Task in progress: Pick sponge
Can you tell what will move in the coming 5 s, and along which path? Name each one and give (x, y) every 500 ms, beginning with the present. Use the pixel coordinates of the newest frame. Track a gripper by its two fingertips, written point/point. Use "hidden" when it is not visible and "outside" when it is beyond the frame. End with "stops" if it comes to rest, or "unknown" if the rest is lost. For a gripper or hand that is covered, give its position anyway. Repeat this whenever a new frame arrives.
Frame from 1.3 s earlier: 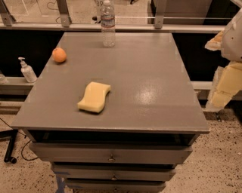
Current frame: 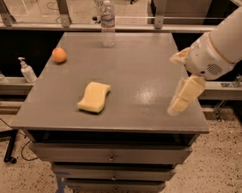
robot gripper: (170, 59)/(171, 113) (143, 63)/(142, 113) (123, 63)/(118, 110) (119, 64)/(115, 110) (113, 66)/(109, 108) (104, 68)/(102, 105) (96, 70)/(96, 106) (92, 76)/(93, 105) (91, 80)/(93, 105) (92, 81)/(94, 100) (92, 83)/(94, 94)

